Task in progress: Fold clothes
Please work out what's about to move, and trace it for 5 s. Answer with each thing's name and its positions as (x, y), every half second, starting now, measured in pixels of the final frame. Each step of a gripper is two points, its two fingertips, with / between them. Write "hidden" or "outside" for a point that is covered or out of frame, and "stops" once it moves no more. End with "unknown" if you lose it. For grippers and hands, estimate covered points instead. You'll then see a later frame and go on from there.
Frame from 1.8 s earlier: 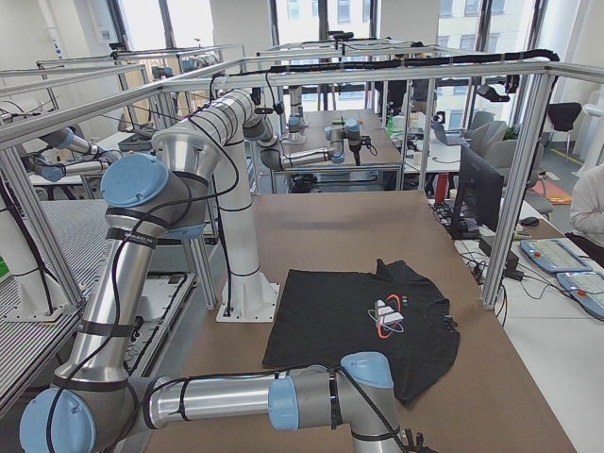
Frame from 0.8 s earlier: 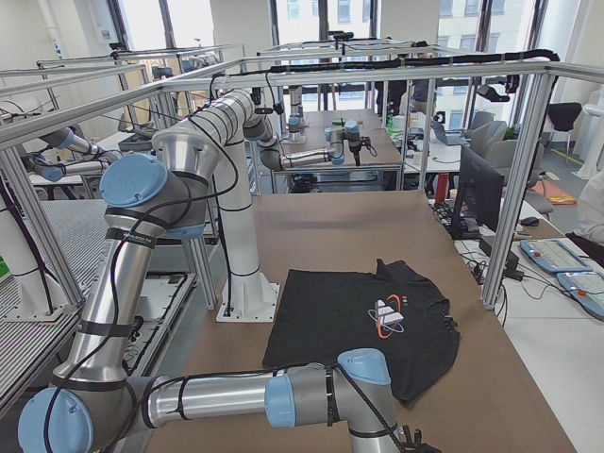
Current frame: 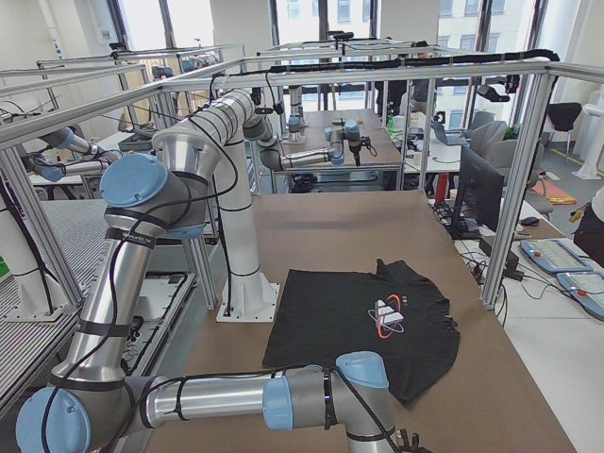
left gripper: (358, 166)/(358, 164) (364, 163)/(364, 162) (371, 161)/(371, 159) (383, 168)/(383, 166) (394, 181)/(394, 178) (399, 210)/(398, 206) (404, 238)/(403, 235) (406, 258)/(405, 255) (403, 263)/(402, 259) stops
right gripper: outside outside outside outside (457, 447)/(460, 445) (452, 424)/(455, 421) (447, 401)/(450, 397) (445, 386)/(447, 382) stops

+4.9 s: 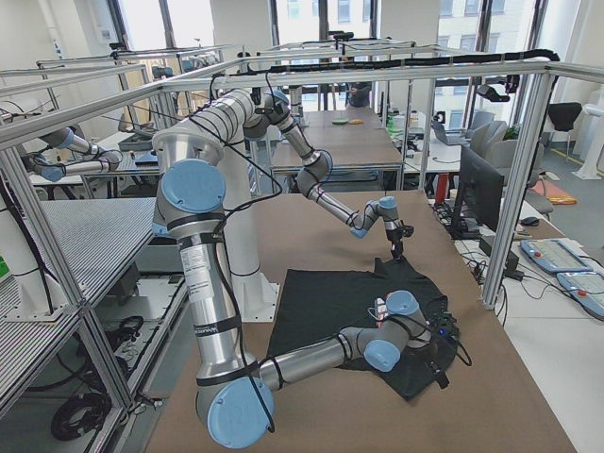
left gripper: (399, 261)/(399, 260) (400, 258)/(400, 257) (399, 258)/(399, 256) (395, 268)/(395, 266) (395, 273)/(395, 271) (395, 278)/(395, 276) stops
right gripper: (445, 389)/(447, 384) (445, 388)/(447, 383) (445, 387)/(447, 382) (443, 382)/(445, 377) (440, 374)/(441, 369) (436, 366)/(437, 361) (427, 370)/(428, 365) (419, 403)/(419, 397) (416, 408)/(416, 402) (414, 408)/(414, 403) (411, 409)/(411, 405)

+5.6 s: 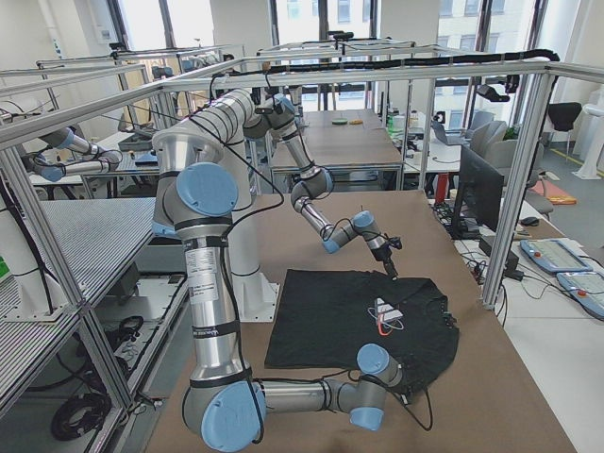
left gripper: (395, 280)/(395, 278) (396, 279)/(396, 276) (397, 277)/(397, 274) (398, 277)/(398, 273) (398, 277)/(398, 273) (398, 277)/(398, 273) (398, 276)/(398, 272) (399, 275)/(399, 271) (399, 272)/(399, 268) (399, 268)/(398, 264) (400, 267)/(399, 263)
right gripper: (411, 403)/(411, 400) (405, 362)/(405, 360) (399, 321)/(399, 319) (403, 315)/(403, 313) (413, 330)/(413, 328) (417, 335)/(417, 333) (420, 337)/(420, 335) (419, 333)/(419, 330) (423, 333)/(423, 329) (432, 338)/(433, 334) (436, 342)/(437, 337)

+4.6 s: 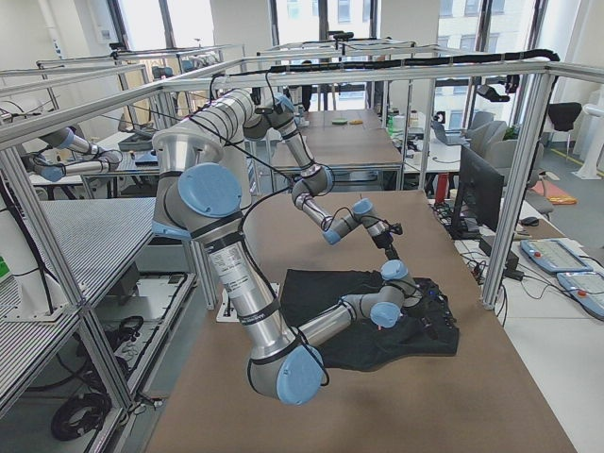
left gripper: (399, 267)/(398, 263) (400, 267)/(399, 263) (401, 267)/(400, 263) (401, 267)/(400, 264) (401, 268)/(400, 264) (401, 268)/(400, 264) (401, 268)/(400, 264) (401, 268)/(400, 264) (399, 267)/(398, 264) (389, 263)/(388, 259) (378, 259)/(378, 255)
right gripper: (434, 340)/(435, 335) (437, 343)/(438, 338) (439, 346)/(440, 342) (443, 353)/(444, 348) (446, 362)/(447, 357) (444, 370)/(445, 365) (442, 370)/(444, 365) (441, 362)/(442, 357) (436, 355)/(437, 350) (411, 347)/(412, 343) (387, 340)/(388, 335)

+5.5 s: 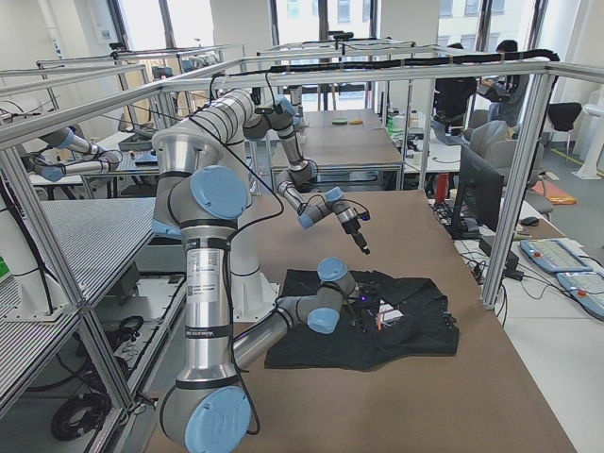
left gripper: (368, 255)/(368, 251) (342, 263)/(343, 259) (320, 269)/(321, 265) (308, 270)/(308, 266) (295, 271)/(295, 267) (291, 272)/(291, 268) stops
right gripper: (364, 333)/(365, 328) (330, 339)/(331, 334) (306, 344)/(307, 339) (300, 347)/(301, 343) (294, 351)/(296, 346) (293, 352)/(294, 347) (293, 352)/(294, 347) (293, 351)/(294, 346) (285, 356)/(287, 351) (277, 361)/(278, 356) (269, 367)/(270, 361)

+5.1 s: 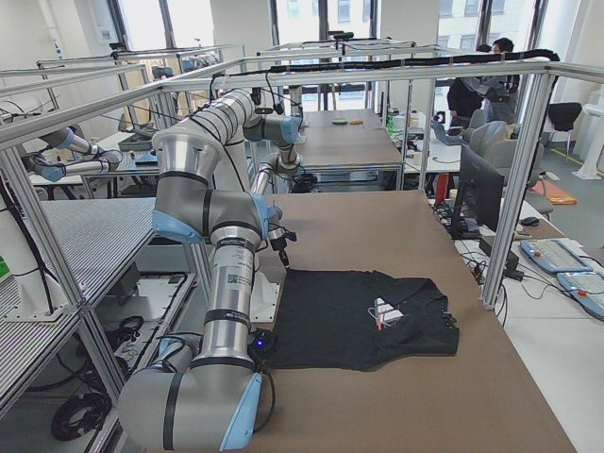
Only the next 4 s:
black printed T-shirt: (360, 320) (360, 320) (360, 320) (360, 320) (360, 319) (365, 318) (371, 317) (375, 315) (362, 304)
left gripper: (288, 271)/(289, 269) (288, 271)/(289, 269) (288, 271)/(289, 269) (288, 271)/(289, 269) (289, 269)/(290, 267) (303, 259)/(304, 257) (322, 247)/(322, 245) (335, 235)/(335, 233) (306, 227)/(307, 225)
right gripper: (267, 368)/(268, 362) (266, 368)/(267, 363) (266, 366)/(267, 364) (266, 366)/(267, 364) (266, 361)/(267, 360) (279, 346)/(280, 344) (297, 327)/(298, 325) (311, 310)/(312, 308) (290, 302)/(291, 300)

